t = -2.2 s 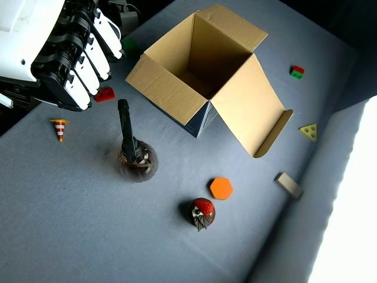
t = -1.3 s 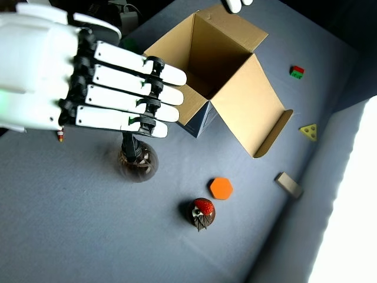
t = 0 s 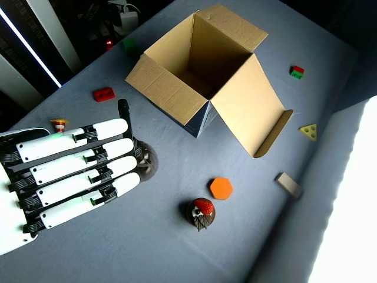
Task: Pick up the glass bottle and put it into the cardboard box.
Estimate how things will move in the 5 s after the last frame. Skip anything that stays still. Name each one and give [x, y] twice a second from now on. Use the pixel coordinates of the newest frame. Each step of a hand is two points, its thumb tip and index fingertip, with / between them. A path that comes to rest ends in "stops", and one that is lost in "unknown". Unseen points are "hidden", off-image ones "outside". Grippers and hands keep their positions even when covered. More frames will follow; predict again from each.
glass spray bottle with black nozzle: [136, 151] [136, 151] [136, 151] [136, 151] [135, 150] [136, 151] [135, 152] [134, 142] [136, 124] [137, 107] [165, 70]
left robot hand: [54, 141]/[127, 125] [65, 136]/[146, 124] [87, 143]/[165, 134] [103, 143]/[176, 131] [110, 144]/[180, 134] [114, 143]/[181, 132] [116, 144]/[161, 137] [113, 126]/[146, 122] [106, 94]/[142, 91] [99, 62]/[138, 59] [140, 28]/[174, 25]
right robot hand: outside outside [97, 0]/[156, 10] [87, 0]/[148, 22] [75, 9]/[134, 34] [74, 16]/[133, 40] [76, 23]/[134, 46] [80, 28]/[137, 49] [84, 31]/[140, 51] [88, 34]/[143, 53] outside

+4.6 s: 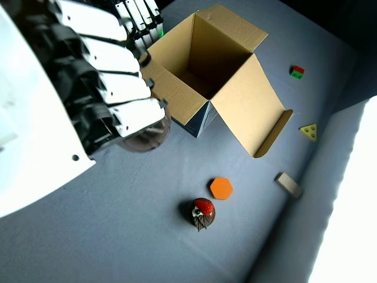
glass spray bottle with black nozzle: [137, 104] [171, 62] [199, 43] [201, 48] [203, 52] [205, 57] [204, 61] stops
left robot hand: [97, 56]/[137, 53] [150, 21]/[184, 18] [191, 9]/[224, 7] [194, 14]/[224, 12] [197, 19]/[225, 18] [199, 25]/[226, 23] [193, 25]/[224, 16] [168, 33]/[216, 38] [138, 44]/[205, 68] [100, 69]/[175, 112] [84, 67]/[119, 110]
right robot hand: [88, 34]/[143, 53] outside outside outside outside outside [85, 28]/[141, 50] [87, 28]/[143, 48] [89, 29]/[145, 46] [90, 27]/[147, 43] [100, 22]/[147, 40]

